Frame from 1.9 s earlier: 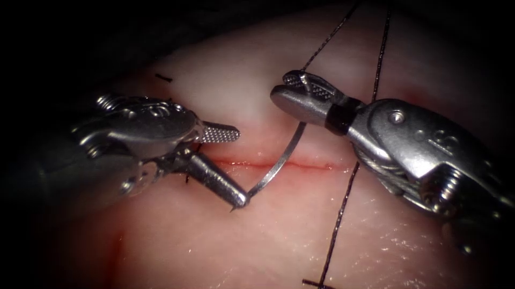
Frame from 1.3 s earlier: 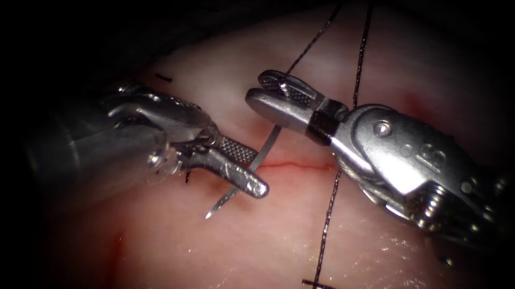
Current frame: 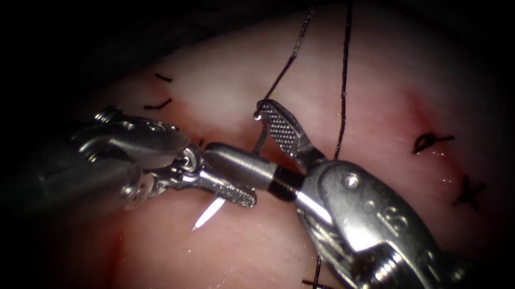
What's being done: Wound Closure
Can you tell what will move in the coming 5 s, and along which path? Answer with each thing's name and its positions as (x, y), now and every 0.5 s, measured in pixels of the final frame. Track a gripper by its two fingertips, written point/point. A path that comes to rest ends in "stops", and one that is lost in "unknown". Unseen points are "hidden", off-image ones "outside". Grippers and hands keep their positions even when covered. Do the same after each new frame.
curved suture needle: (240, 173) (241, 174) (244, 178) (263, 174) (300, 126) (266, 133) (244, 115) (234, 98) (234, 98) (236, 113) (237, 151)
black suture thread: (334, 116) (334, 116) (336, 116) (348, 116) (363, 115) (321, 107) (297, 100) (285, 96) (284, 96) (282, 111) (279, 146)
left gripper: (254, 197)/(253, 203) (256, 197)/(254, 204) (252, 190)/(252, 206) (220, 161)/(225, 224) (187, 162)/(185, 250) (229, 207)/(230, 217) (247, 201)/(248, 210) (238, 202)/(239, 211) (236, 209)/(237, 218) (228, 214)/(229, 223) (211, 215)/(211, 224)
right gripper: (206, 149)/(260, 104) (219, 133)/(254, 106) (231, 123)/(251, 111) (249, 122)/(265, 109) (279, 77)/(289, 61) (236, 91)/(243, 73) (210, 76)/(217, 57) (199, 68)/(205, 49) (200, 72)/(207, 52) (205, 89)/(211, 70) (213, 128)/(219, 110)

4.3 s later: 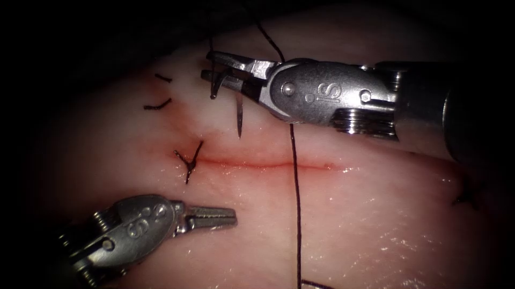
curved suture needle: (235, 98) (237, 136) (235, 169) (223, 181) (216, 182) (220, 186) (223, 190) (220, 194) (218, 198) (237, 185) (239, 177)
black suture thread: (283, 96) (280, 132) (274, 164) (259, 176) (254, 174) (258, 179) (262, 185) (260, 187) (257, 189) (271, 174) (276, 161)
left gripper: (235, 214)/(236, 222) (218, 214)/(218, 224) (203, 214)/(203, 224) (199, 212)/(200, 221) (200, 211)/(201, 220) (191, 212)/(191, 221) (181, 213)/(182, 222) (180, 213)/(181, 223) (179, 214)/(179, 223) (205, 206)/(206, 215) (222, 216)/(223, 225)
right gripper: (201, 74)/(208, 55) (210, 112)/(216, 94) (214, 147)/(220, 130) (200, 162)/(207, 146) (195, 167)/(201, 151) (200, 171)/(206, 156) (205, 176)/(212, 161) (203, 179)/(210, 165) (201, 183)/(208, 168) (220, 174)/(226, 159) (220, 169)/(226, 151)

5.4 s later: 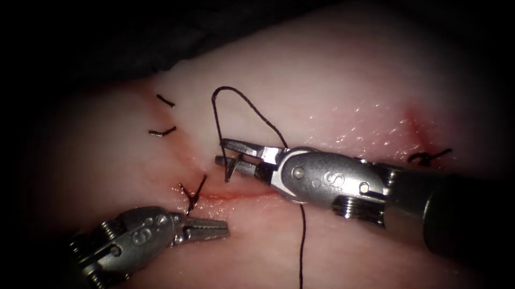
curved suture needle: (237, 167) (243, 151) (249, 135) (255, 131) (256, 128) (244, 143) (232, 158) (229, 162) stops
black suture thread: (275, 149) (282, 128) (288, 108) (294, 107) (295, 106) (285, 109) (275, 115) (269, 117) (264, 120) (265, 122) (267, 125)
left gripper: (227, 225)/(229, 234) (229, 227)/(230, 237) (232, 227)/(233, 237) (234, 228)/(236, 238) (235, 228)/(237, 238) (233, 229)/(234, 239) (231, 230)/(231, 240) (228, 230)/(229, 240) (225, 230)/(225, 240) (220, 233)/(220, 242) (216, 232)/(217, 244)
right gripper: (216, 161)/(221, 142) (220, 136)/(224, 120) (224, 114)/(234, 102) (232, 107)/(241, 97) (232, 103)/(241, 96) (217, 120)/(225, 115) (204, 138)/(211, 134) (198, 139)/(213, 127) (195, 134)/(217, 113) (198, 121)/(214, 105) (205, 112)/(217, 98)

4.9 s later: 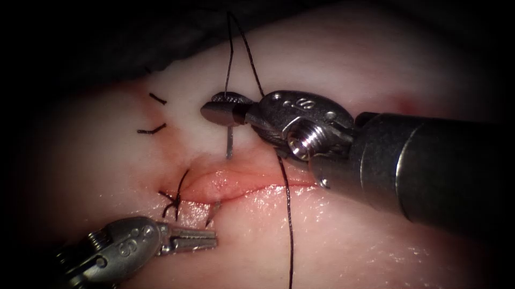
curved suture needle: (228, 161) (231, 167) (234, 173) (237, 177) (237, 166) (217, 185) (197, 164) (177, 143) (194, 75) (208, 22) (211, 69)
black suture thread: (266, 124) (275, 126) (284, 127) (291, 128) (290, 130) (283, 142) (276, 144) (270, 146) (269, 150) (267, 157) (264, 160)
left gripper: (216, 234)/(216, 243) (217, 224)/(217, 246) (219, 213)/(218, 248) (227, 202)/(228, 249) (245, 178)/(243, 220) (236, 191)/(235, 206) (218, 167)/(216, 188) (201, 144)/(198, 169) (223, 73)/(223, 101) (238, 13)/(240, 42) (240, 81)/(242, 106)
right gripper: (201, 111)/(212, 98) (219, 115)/(233, 99) (237, 120)/(254, 101) (253, 124)/(272, 103) (249, 144)/(266, 119) (250, 161)/(267, 134) (258, 167)/(274, 140) (266, 173)/(281, 145) (268, 177)/(283, 148) (278, 166)/(293, 138) (292, 133)/(303, 114)

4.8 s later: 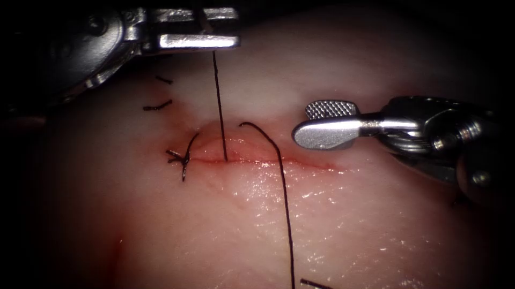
curved suture needle: (208, 22) (215, 140) (222, 147) (228, 152) (232, 152) (247, 153) (265, 154) (269, 161) (267, 162) (266, 169) (253, 156)
black suture thread: (266, 157) (262, 165) (263, 165) (264, 166) (265, 166) (265, 168) (264, 170) (264, 170) (264, 172) (257, 173) (252, 173)
left gripper: (237, 13)/(239, 41) (246, 184)/(245, 204) (253, 194)/(252, 212) (260, 201)/(257, 219) (263, 199)/(261, 218) (242, 192)/(241, 208) (216, 185)/(216, 197) (229, 164)/(229, 173) (235, 186)/(233, 195) (237, 169)/(233, 177) (230, 177)/(225, 185)
right gripper: (293, 135)/(306, 110) (291, 131)/(299, 121) (244, 139)/(253, 128) (206, 147)/(215, 136) (203, 154)/(212, 144) (216, 146)/(224, 137) (233, 134)/(239, 128) (238, 138)/(241, 130) (236, 140)/(239, 129) (234, 142)/(238, 131) (223, 124)/(229, 110)

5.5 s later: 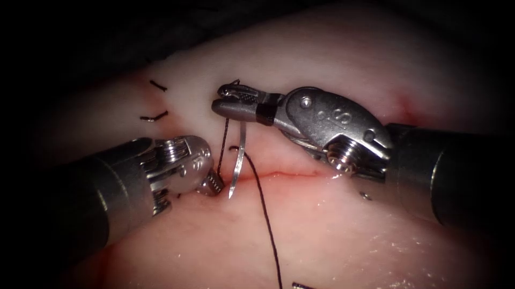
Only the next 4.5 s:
curved suture needle: (240, 143) (236, 140) (228, 165) (226, 161) (225, 157) (227, 152) (235, 144) (241, 139) (240, 140) (245, 144)
black suture thread: (247, 173) (241, 177) (240, 185) (243, 184) (247, 183) (249, 178) (250, 170) (251, 167) (249, 169) (249, 173)
left gripper: (223, 185)/(216, 193) (220, 187)/(206, 201) (218, 189)/(204, 202) (213, 214)/(204, 229) (208, 239)/(204, 255) (210, 249)/(210, 264) (220, 239)/(220, 250) (222, 238)/(221, 248) (220, 242)/(219, 252) (218, 243)/(218, 254)
right gripper: (212, 106)/(219, 90) (206, 103)/(212, 86) (198, 139)/(204, 120) (198, 139)/(205, 122) (199, 139)/(205, 123) (201, 131)/(209, 117) (210, 114)/(218, 101) (216, 106)/(224, 95) (216, 111)/(224, 102) (223, 120)/(230, 115)

